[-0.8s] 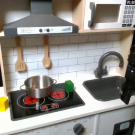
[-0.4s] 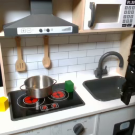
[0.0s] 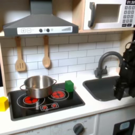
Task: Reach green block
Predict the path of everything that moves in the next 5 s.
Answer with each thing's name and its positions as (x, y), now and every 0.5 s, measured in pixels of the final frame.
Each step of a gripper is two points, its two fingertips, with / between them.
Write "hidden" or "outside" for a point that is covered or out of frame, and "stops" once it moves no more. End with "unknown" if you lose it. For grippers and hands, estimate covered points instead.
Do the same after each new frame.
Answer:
gripper: (119, 98)/(130, 96) (109, 93)/(120, 91) (99, 89)/(110, 87) (93, 87)/(104, 85) (87, 85)/(98, 83) (82, 84)/(93, 82) (79, 82)/(89, 81) (75, 81)/(85, 79) (72, 79)/(82, 78) (70, 80)/(80, 79) (68, 81)/(78, 80)

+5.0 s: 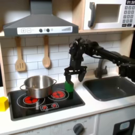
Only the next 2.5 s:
gripper: (68, 81)/(78, 80) (67, 83)/(77, 81) (66, 84)/(76, 82) (65, 86)/(75, 84) (64, 88)/(74, 86) (64, 90)/(73, 88)

